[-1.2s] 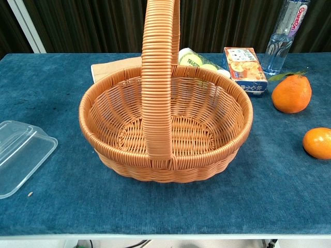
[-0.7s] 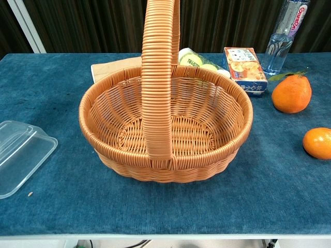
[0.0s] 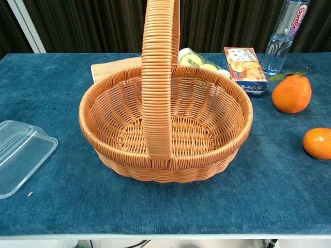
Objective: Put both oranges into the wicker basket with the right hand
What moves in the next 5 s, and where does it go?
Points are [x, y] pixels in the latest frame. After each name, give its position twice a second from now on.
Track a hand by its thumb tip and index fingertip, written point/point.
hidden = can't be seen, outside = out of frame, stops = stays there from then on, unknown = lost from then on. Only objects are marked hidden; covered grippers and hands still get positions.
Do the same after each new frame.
small smooth orange: [319, 143] [319, 143] [320, 140] [321, 106] [254, 69] [185, 92] [164, 117] [164, 131] [165, 136] stops
right robot hand: outside [330, 153]/[319, 109] [329, 156]/[303, 118] [328, 123]/[309, 91] [261, 87]/[241, 54] [191, 109]/[170, 80] [170, 132]/[145, 106] [190, 123]/[157, 86] [266, 91]/[235, 39] [312, 91]/[291, 40] [305, 105]/[290, 64]

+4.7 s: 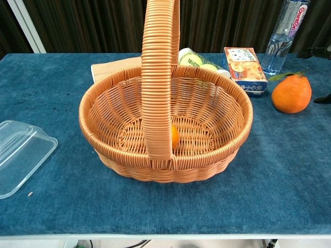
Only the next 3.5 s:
large orange with leaf: [292, 94] [292, 94] [291, 88] [284, 30] [212, 73] [184, 111] [199, 115] [205, 117]
right robot hand: [314, 101]/[297, 56] [298, 107]/[285, 69] [293, 99]/[282, 71] [287, 48]/[276, 3] [220, 90]/[195, 52] [193, 124]/[172, 87] [208, 120]/[176, 67] outside

